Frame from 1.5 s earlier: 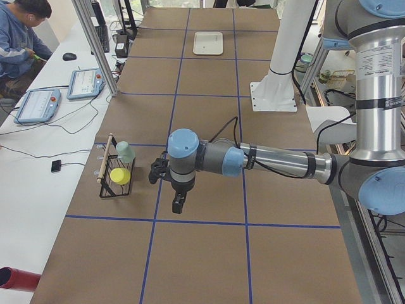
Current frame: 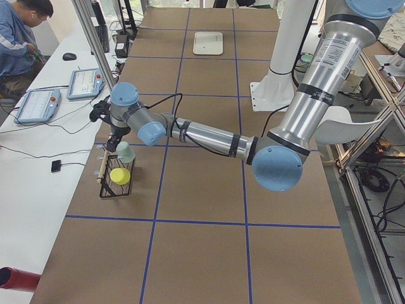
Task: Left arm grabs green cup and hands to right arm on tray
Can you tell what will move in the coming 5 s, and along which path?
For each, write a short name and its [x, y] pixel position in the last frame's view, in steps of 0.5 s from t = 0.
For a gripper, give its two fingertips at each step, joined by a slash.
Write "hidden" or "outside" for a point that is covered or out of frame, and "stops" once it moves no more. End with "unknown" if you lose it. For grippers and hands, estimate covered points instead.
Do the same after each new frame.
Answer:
pale green cup: [125, 152] [125, 152] [125, 152] [125, 152] [125, 152] [125, 151] [122, 148] [124, 138] [129, 123] [134, 107] [147, 78]
robot's left gripper: [113, 149]/[124, 133] [118, 148]/[126, 134] [120, 154]/[129, 140] [119, 153]/[127, 140] [119, 154]/[128, 141] [119, 154]/[127, 142] [116, 151]/[123, 142] [115, 142]/[123, 132] [119, 129]/[125, 117] [129, 110]/[133, 98] [145, 79]/[146, 66]
robot's right gripper: [187, 2]/outside [187, 3]/outside [187, 3]/outside [187, 3]/outside [187, 3]/outside [187, 3]/outside [187, 2]/outside [187, 2]/outside [186, 3]/outside [182, 11]/[180, 8] [178, 18]/[178, 20]

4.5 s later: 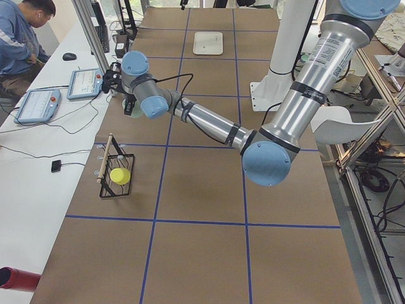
pale green cup: [134, 108] [147, 78] [161, 49] [168, 33] hidden hidden hidden hidden [213, 13] stops
robot's left gripper: [129, 111]/[133, 98] [145, 79]/[146, 66] [164, 53]/[163, 39] [174, 38]/[173, 23] [190, 32]/[189, 17] [204, 26]/[202, 11] [206, 25]/[205, 10] [206, 25]/[205, 10] [207, 23]/[205, 8] stops
robot's right gripper: [182, 11]/[180, 8] [178, 18]/[178, 20] [187, 20]/[185, 30] [200, 7]/[196, 25] outside/[202, 18] outside/[203, 18] outside/[204, 19] outside/[205, 17] outside/[206, 16] [210, 0]/[207, 16] [210, 3]/[208, 14]

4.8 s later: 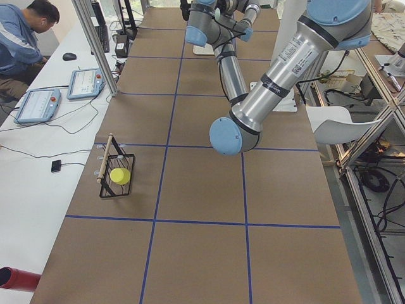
pale green cup: [213, 13] [213, 13] [214, 12] [214, 10] [215, 9] [211, 13] [196, 16] [181, 19] [174, 18] [180, 14] [187, 17]
robot's left gripper: [208, 22]/[206, 7] [208, 22]/[206, 7] [208, 22]/[206, 6] [208, 19]/outside [203, 21]/outside [200, 21]/outside [197, 23]/[195, 1] [196, 26]/[194, 4] [187, 44]/[186, 24] [168, 87]/[173, 69] [155, 141]/[167, 125]
robot's right gripper: [210, 2]/[208, 15] [210, 4]/[209, 12] [210, 7]/[209, 9] [211, 5]/[210, 7] [212, 0]/[212, 1] [207, 9]/[207, 10] [190, 23]/[190, 24] [176, 23]/[176, 23] [173, 16]/[174, 16] [180, 11]/[180, 11] [190, 12]/[190, 12]

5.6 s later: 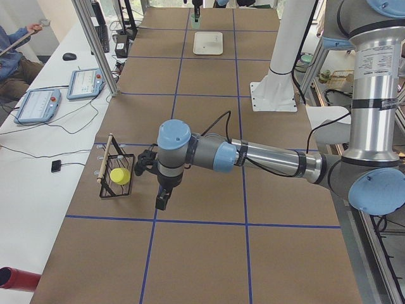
pale green cup: [196, 21] [198, 26] [200, 32] [202, 38] stops
robot's left gripper: [162, 205]/[172, 185] [192, 235]/[195, 212] [193, 234]/[195, 211] [192, 234]/[195, 211] [192, 234]/[195, 210] [191, 232]/[194, 209] [191, 231]/[193, 208] [191, 232]/[194, 209] [191, 232]/[194, 209] [190, 231]/[193, 208] [186, 229]/[190, 206]
robot's right gripper: [196, 23]/[196, 23] [198, 28]/[198, 27] [200, 34]/[200, 34] [202, 38]/[201, 38] [201, 39]/[199, 32] [197, 30]/[196, 23] [202, 18]/[199, 11] [209, 12]/[207, 5] [211, 10]/[211, 4] stops

